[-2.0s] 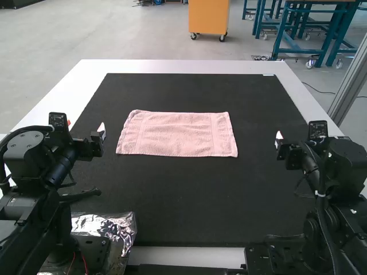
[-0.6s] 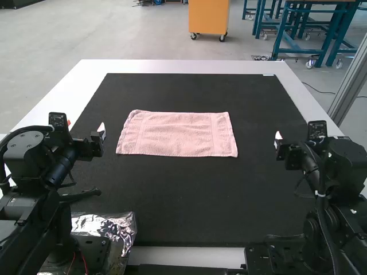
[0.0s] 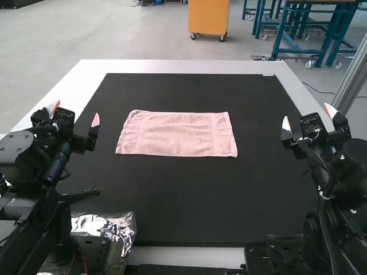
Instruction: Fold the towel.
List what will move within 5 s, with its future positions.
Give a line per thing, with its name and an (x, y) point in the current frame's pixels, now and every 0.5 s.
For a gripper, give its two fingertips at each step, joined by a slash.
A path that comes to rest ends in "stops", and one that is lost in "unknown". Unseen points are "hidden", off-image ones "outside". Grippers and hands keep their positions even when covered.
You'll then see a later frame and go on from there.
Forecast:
robot's left gripper: (59, 108)/(95, 118) (38, 73)/(80, 81) (90, 112)/(117, 111) (105, 120)/(128, 118) (109, 117)/(131, 116) (112, 119)/(132, 120) (113, 121)/(133, 121) (118, 123)/(130, 123) (127, 123)/(127, 123) (125, 115)/(125, 115) (125, 119)/(125, 119)
robot's right gripper: (288, 119)/(324, 105) (301, 69)/(342, 59) (252, 112)/(276, 109) (234, 117)/(255, 113) (226, 116)/(245, 113) (222, 120)/(241, 117) (220, 119)/(238, 116) (226, 120)/(233, 119) (228, 120)/(228, 120) (228, 113)/(228, 113) (231, 117)/(231, 117)

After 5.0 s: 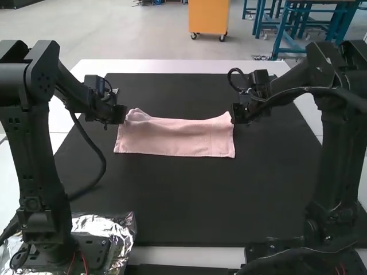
pink towel: (175, 136) (176, 139) (176, 142) (176, 144) (181, 143) (189, 140) (197, 137) (193, 137) (180, 139) (169, 140) (168, 141)
robot's left gripper: (125, 119)/(125, 119) (119, 121)/(119, 121) (115, 132)/(115, 132) (103, 142)/(122, 141) (102, 133)/(123, 128) (100, 126)/(122, 121) (101, 126)/(122, 120) (99, 115)/(120, 110) (87, 119)/(110, 114) (81, 121)/(104, 117) (82, 128)/(105, 124)
robot's right gripper: (231, 117)/(231, 117) (238, 118)/(238, 118) (239, 136)/(239, 136) (230, 145)/(250, 144) (225, 135)/(244, 133) (224, 146)/(236, 144) (240, 141)/(240, 141) (217, 123)/(217, 123) (178, 130)/(178, 130) (153, 138)/(153, 138) (137, 139)/(151, 134)

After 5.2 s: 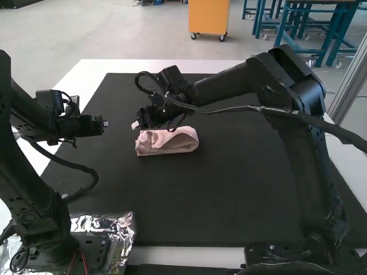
robot's left gripper: (82, 128)/(105, 124) (91, 128)/(113, 124) (97, 120)/(120, 117) (96, 113)/(120, 111) (80, 75)/(108, 74) (56, 46)/(90, 47) (30, 45)/(70, 50) (37, 62)/(75, 64) (33, 82)/(74, 82) (54, 132)/(86, 124) unknown
robot's right gripper: (133, 124)/(148, 120) (164, 114)/(164, 114) (167, 134)/(167, 134) (167, 139)/(167, 139) (179, 47)/(200, 48) (268, 9)/(299, 11) (331, 36)/outside (315, 75)/(359, 76) (297, 93)/(336, 91) (288, 131)/(321, 130) unknown

